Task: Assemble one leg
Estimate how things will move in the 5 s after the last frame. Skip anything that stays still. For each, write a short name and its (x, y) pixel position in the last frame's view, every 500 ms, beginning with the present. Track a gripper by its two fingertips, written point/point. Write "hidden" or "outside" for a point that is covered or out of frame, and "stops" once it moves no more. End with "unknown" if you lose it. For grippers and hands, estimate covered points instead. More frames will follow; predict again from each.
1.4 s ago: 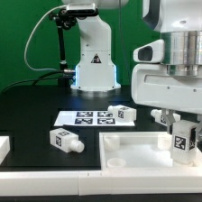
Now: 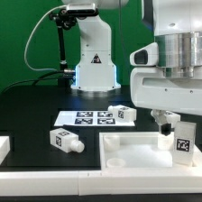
gripper: (169, 135)/outside (173, 136)/(200, 141) (177, 137)/(189, 141) (186, 138)/(188, 143) (178, 135)/outside (169, 137)/outside (175, 139)/(197, 141) (178, 137)/(187, 142) (181, 137)/(184, 143) (168, 138)/(198, 145) (164, 139)/outside

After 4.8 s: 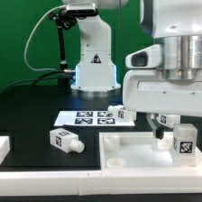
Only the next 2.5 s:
gripper: (164, 139)/(200, 144) (170, 139)/(199, 141) (175, 139)/(190, 142) (179, 137)/(183, 142) (181, 137)/(181, 142) (183, 132)/(200, 141)

